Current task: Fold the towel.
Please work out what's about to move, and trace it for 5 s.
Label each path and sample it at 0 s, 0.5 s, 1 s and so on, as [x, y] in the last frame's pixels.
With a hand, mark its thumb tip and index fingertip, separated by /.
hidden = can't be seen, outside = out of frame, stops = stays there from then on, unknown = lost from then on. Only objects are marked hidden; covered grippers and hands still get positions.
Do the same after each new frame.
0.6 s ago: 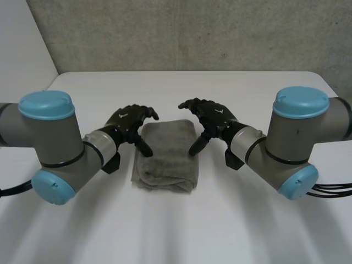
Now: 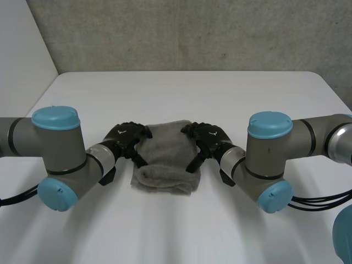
gray towel: [167, 156] [167, 156] [167, 156] [167, 156] [167, 156] [166, 156] [170, 156] [194, 167] [186, 172] [196, 151] [214, 116]
left robot hand: [145, 166]/[151, 137] [126, 130]/[131, 112] [106, 95]/[110, 87] [101, 91]/[104, 67] [106, 107]/[107, 51] [112, 122]/[113, 61] [114, 126]/[116, 65] [89, 110]/[84, 49] [96, 123]/[93, 66] [97, 127]/[94, 71] [96, 126]/[92, 69]
right robot hand: [189, 170]/[182, 131] [221, 139]/[216, 90] [254, 108]/[249, 50] [267, 97]/[262, 36] [266, 101]/[261, 39] [207, 141]/[186, 95] [177, 148]/[163, 127] [187, 164]/[173, 142] [220, 167]/[202, 129] [225, 123]/[212, 99] [223, 48]/[209, 33]

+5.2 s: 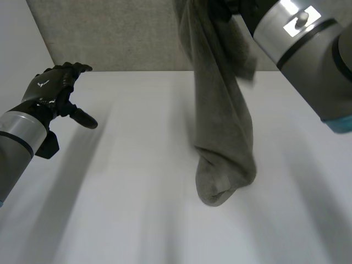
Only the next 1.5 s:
gray towel: [221, 102] [180, 143] [156, 167] [156, 167]
right robot hand: [223, 18]/[208, 7] [229, 97]/[201, 66] [215, 155]/[186, 117] [179, 173]/[166, 150]

